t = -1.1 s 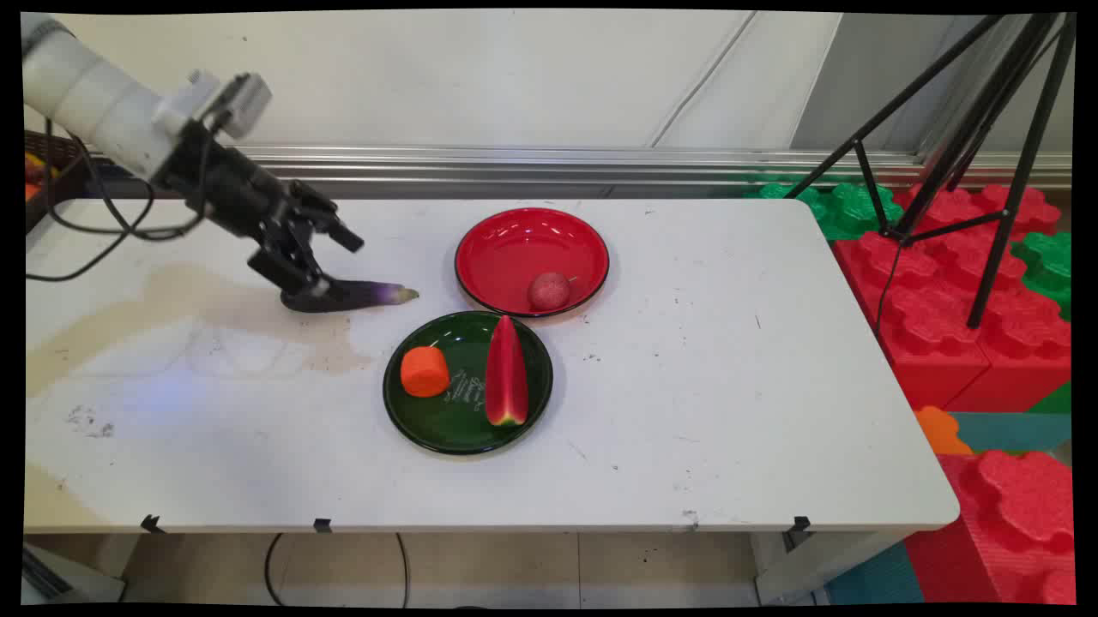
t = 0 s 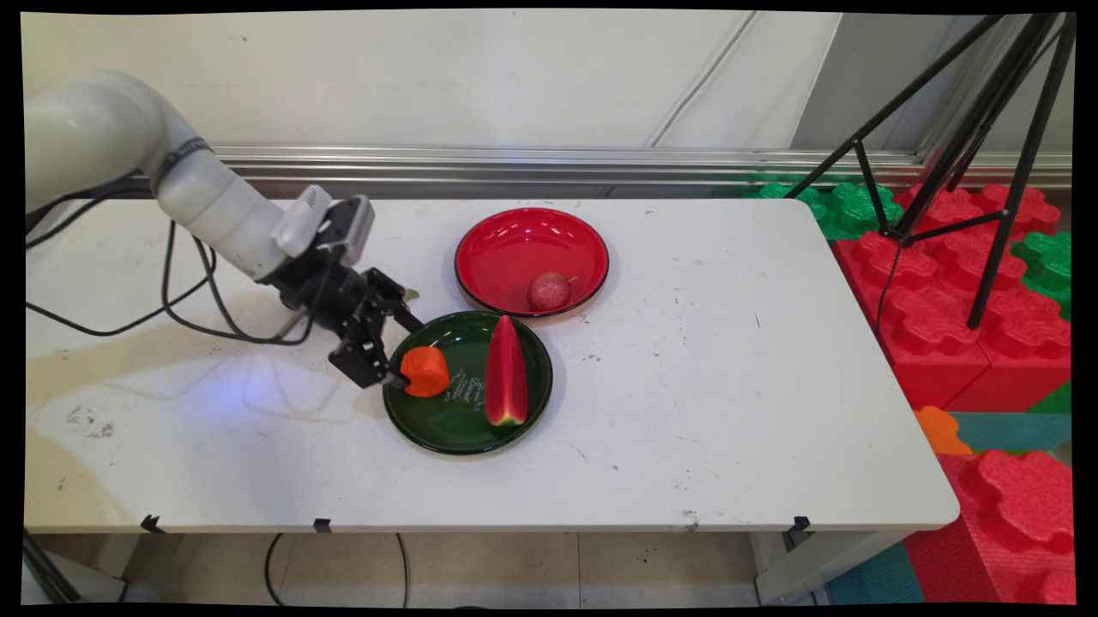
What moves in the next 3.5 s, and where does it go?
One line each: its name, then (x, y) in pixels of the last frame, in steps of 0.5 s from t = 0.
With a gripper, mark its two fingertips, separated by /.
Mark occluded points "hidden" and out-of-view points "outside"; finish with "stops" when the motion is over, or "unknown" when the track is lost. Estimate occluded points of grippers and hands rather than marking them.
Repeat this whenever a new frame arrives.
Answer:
orange toy pepper: (424, 372) (424, 372) (425, 371) (428, 365) (415, 347) (388, 327) (364, 322) (357, 324)
black robot gripper: (419, 329)/(405, 384) (430, 341)/(418, 391) (435, 351)/(430, 386) (437, 348)/(433, 379) (424, 330)/(420, 361) (399, 310)/(393, 341) (376, 305)/(371, 335) (367, 307)/(364, 338)

